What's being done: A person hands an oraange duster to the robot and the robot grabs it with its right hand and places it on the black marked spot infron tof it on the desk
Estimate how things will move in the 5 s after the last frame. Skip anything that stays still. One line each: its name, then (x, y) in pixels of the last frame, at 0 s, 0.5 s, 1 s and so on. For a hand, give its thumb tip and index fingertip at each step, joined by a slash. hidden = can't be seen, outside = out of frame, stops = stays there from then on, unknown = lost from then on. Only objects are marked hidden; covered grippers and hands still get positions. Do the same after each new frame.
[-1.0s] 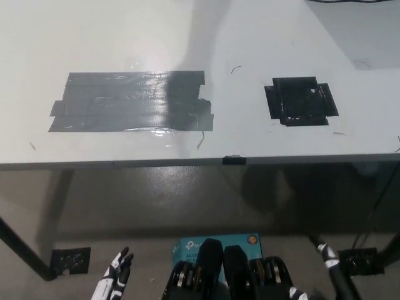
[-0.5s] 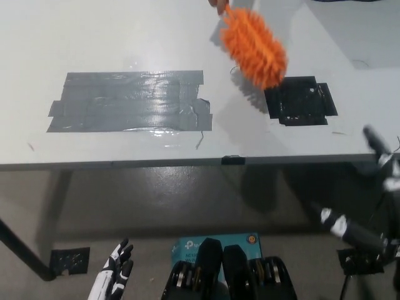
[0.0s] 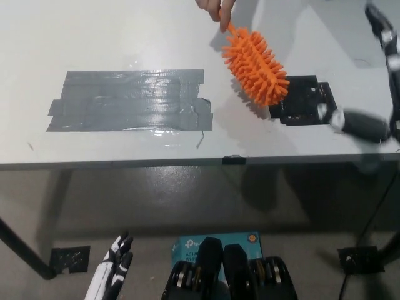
orange duster: (252, 61) (260, 54) (268, 43) (264, 49) (269, 49) (279, 27) (294, 15) (319, 46) (307, 74) (301, 91) (301, 91)
left robot hand: (131, 253)/(127, 232) (133, 242)/(130, 220) (138, 239)/(132, 216) (143, 235)/(135, 209) (147, 229)/(136, 201) (148, 222)/(138, 195) (148, 216)/(138, 189) (147, 213)/(137, 185) (151, 208)/(137, 179) (152, 204)/(138, 175) (151, 198)/(137, 171)
right robot hand: (317, 110)/(368, 4) (276, 52)/(319, 1) (243, 57)/(268, 7) (245, 74)/(268, 33) (261, 71)/(277, 41) (269, 42)/(286, 22) (283, 26)/(301, 12) (308, 64)/(327, 41) (296, 87)/(313, 62) (287, 95)/(298, 63) (336, 1)/(375, 0)
human hand: (223, 31)/(216, 21) (228, 22)/(220, 12) (231, 15)/(222, 5) (232, 18)/(223, 10) (237, 16)/(236, 9) (240, 7)/(249, 3) outside outside outside outside outside

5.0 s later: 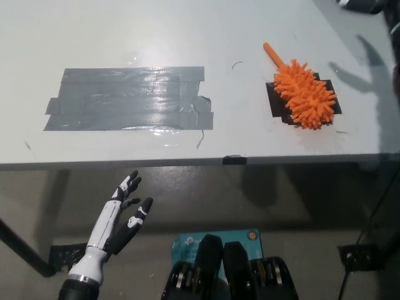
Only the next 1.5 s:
left robot hand: (151, 198)/(137, 171) (146, 197)/(138, 175) (140, 206)/(137, 187) (143, 214)/(136, 193)
right robot hand: (336, 1)/(375, 0) (338, 21)/(391, 0) (308, 146)/(354, 87) (286, 217)/(322, 161)

